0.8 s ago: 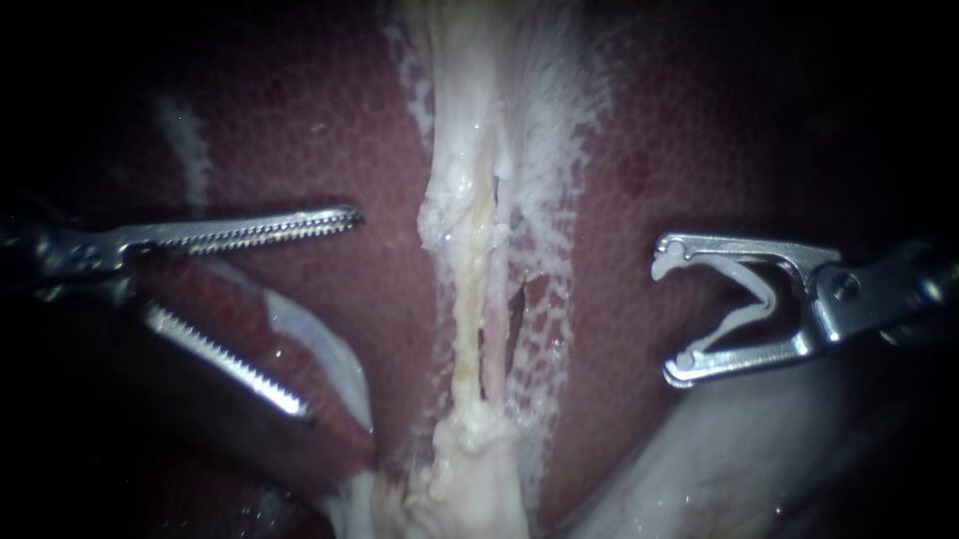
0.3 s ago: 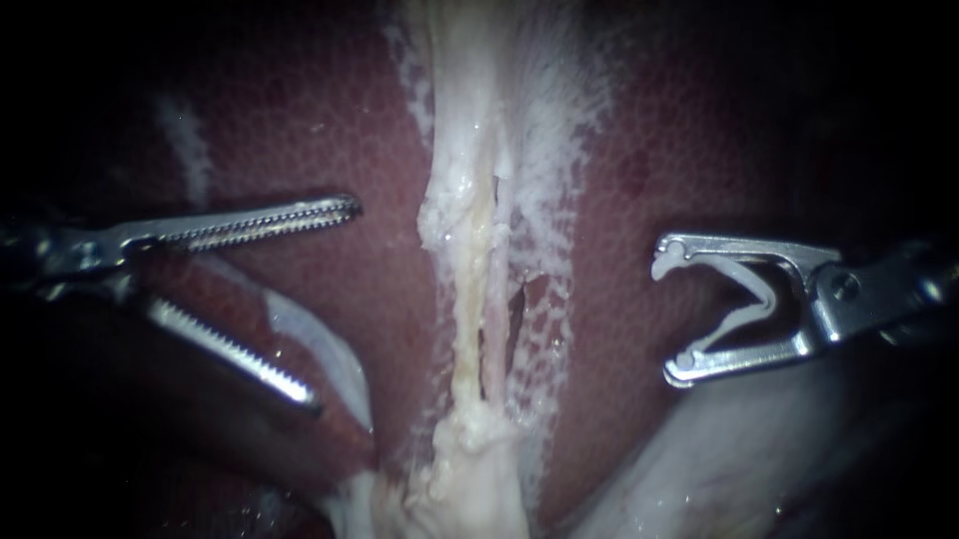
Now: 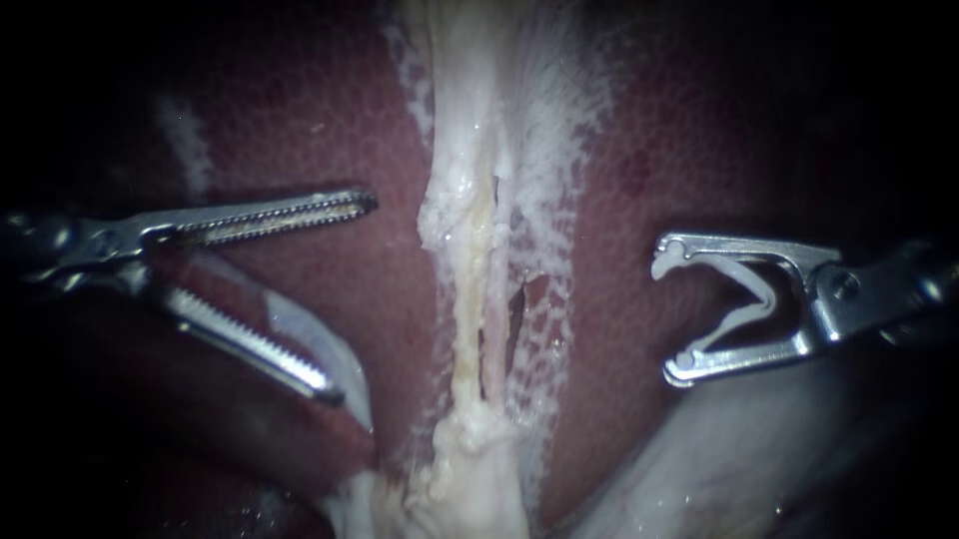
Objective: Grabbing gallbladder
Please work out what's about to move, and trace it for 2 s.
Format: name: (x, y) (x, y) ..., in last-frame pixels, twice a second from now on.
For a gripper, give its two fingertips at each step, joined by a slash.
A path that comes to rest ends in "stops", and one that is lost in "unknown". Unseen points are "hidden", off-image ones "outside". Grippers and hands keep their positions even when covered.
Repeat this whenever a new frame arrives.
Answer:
left gripper: (375, 199)/(342, 398) (429, 186)/(408, 356) (457, 189)/(460, 310) (459, 196)/(463, 267) (461, 204)/(465, 224)

